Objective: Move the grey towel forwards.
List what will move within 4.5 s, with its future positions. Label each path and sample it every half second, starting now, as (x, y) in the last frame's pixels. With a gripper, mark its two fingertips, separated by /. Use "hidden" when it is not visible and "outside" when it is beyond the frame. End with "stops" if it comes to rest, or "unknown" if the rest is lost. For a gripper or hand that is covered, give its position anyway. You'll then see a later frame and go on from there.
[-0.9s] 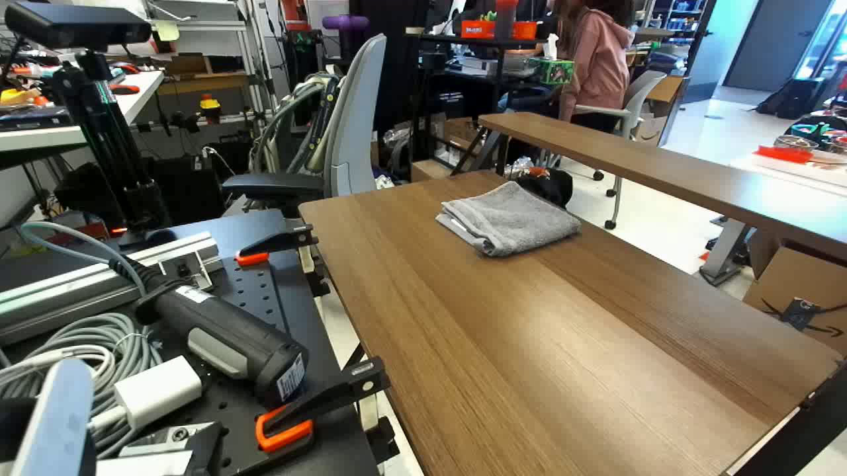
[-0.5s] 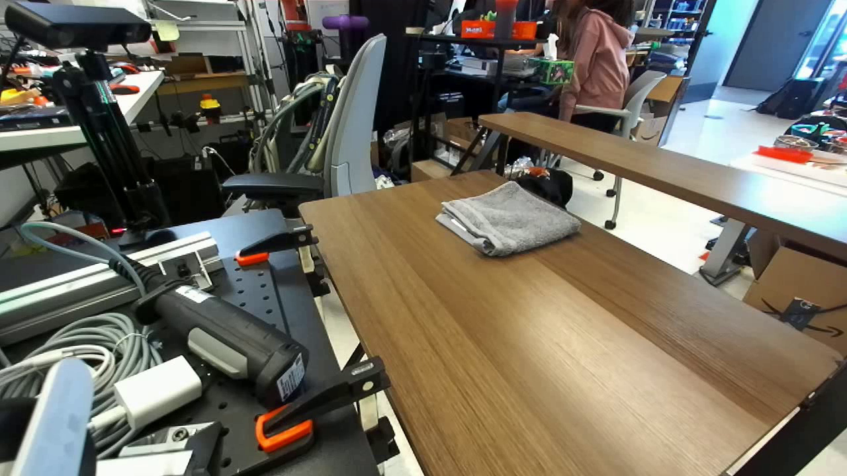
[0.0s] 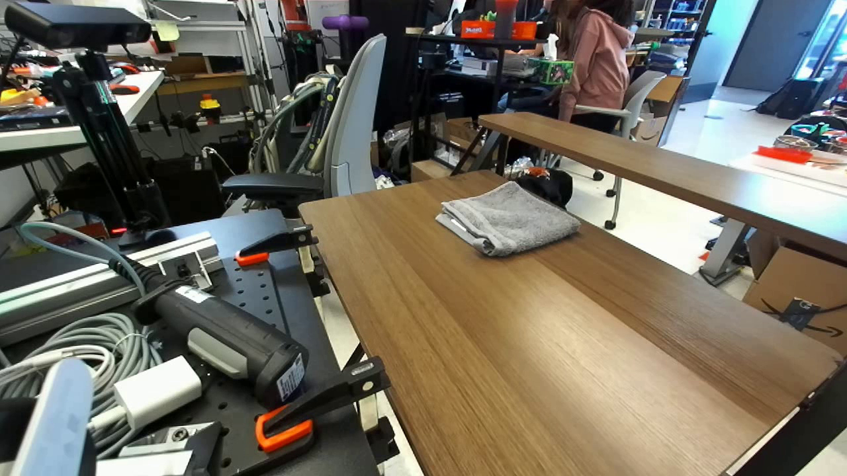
folded grey towel: (508, 218) (508, 218) (508, 218) (508, 218) (508, 218) (508, 218) (508, 218) (492, 232) (465, 265) (446, 291)
gripper: outside outside (383, 137)/(379, 120) (464, 178)/(455, 159) (496, 198)/(487, 180) (519, 213)/(509, 194) (517, 230)/(507, 210) (506, 236)/(496, 215) (475, 269)/(466, 243) (439, 322)/(434, 284)

